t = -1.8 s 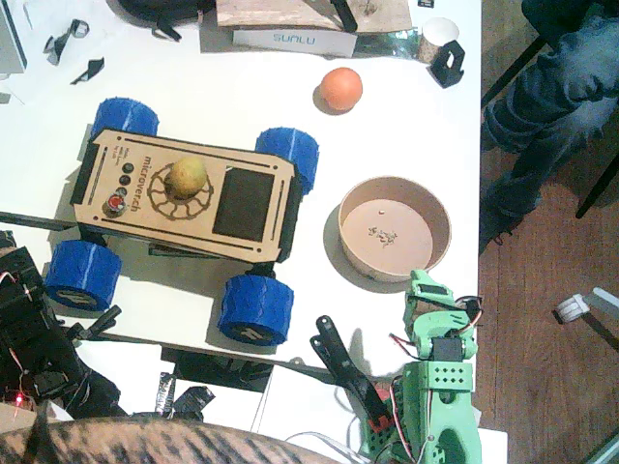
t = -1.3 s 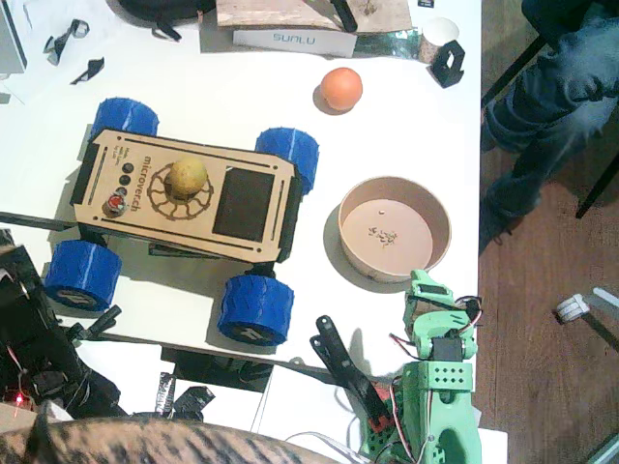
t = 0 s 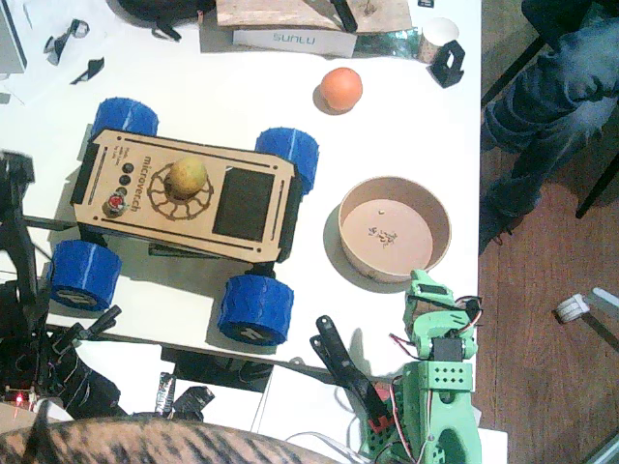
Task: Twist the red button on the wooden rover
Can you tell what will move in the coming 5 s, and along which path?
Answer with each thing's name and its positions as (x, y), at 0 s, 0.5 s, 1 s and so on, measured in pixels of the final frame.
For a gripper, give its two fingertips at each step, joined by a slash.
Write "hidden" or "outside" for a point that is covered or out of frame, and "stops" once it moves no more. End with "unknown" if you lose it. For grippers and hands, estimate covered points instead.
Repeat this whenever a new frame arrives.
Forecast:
left gripper: (14, 189)/(21, 182) (43, 178)/(53, 168) (63, 179)/(73, 167) (79, 186)/(89, 174) (88, 190)/(98, 177) (96, 195)/(107, 182) (104, 199)/(116, 187) (107, 202)/(120, 190) (108, 205)/(122, 192) stops

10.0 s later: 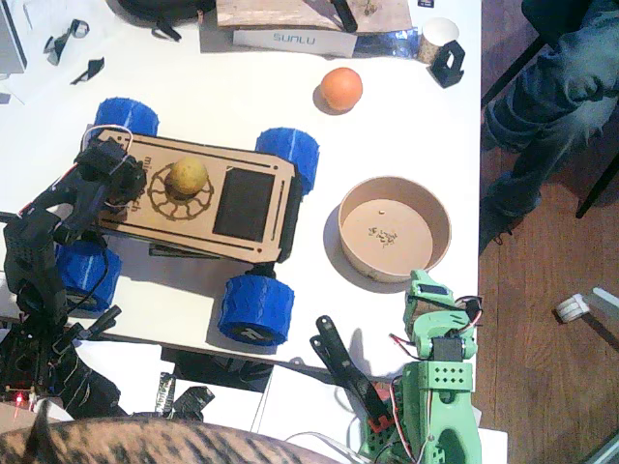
wooden rover with blue wheels: (185, 213) (187, 214) (192, 218) (196, 223) (200, 227) stops
red button: (116, 203) (117, 204) (123, 212) (128, 220) (132, 226) stops
yellow-green pear: (189, 175) (190, 176) (194, 181) (198, 186) (201, 190) stops
left gripper: (118, 211)/(116, 195) (122, 210)/(115, 196) (128, 218)/(140, 193) (134, 225)/(165, 190) (138, 234)/(181, 192) (139, 252)/(177, 204) (117, 263)/(142, 214) (60, 247)/(76, 221) (3, 232)/(9, 228) (0, 253)/(5, 251) (0, 263)/(5, 261)

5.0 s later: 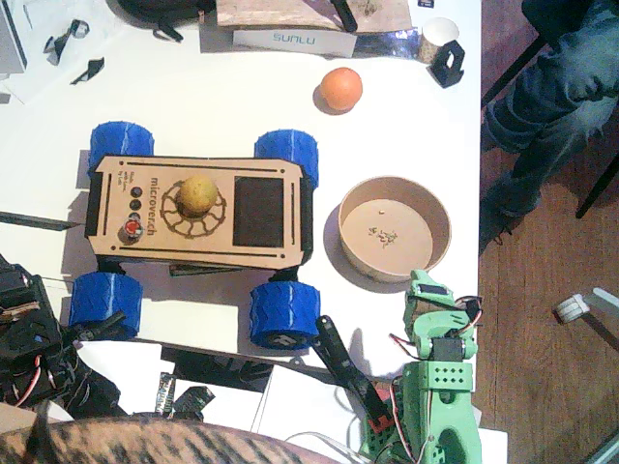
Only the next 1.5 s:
right gripper: (413, 274)/(422, 273) (413, 274)/(422, 273) (367, 305)/(375, 301) (339, 324)/(346, 318)

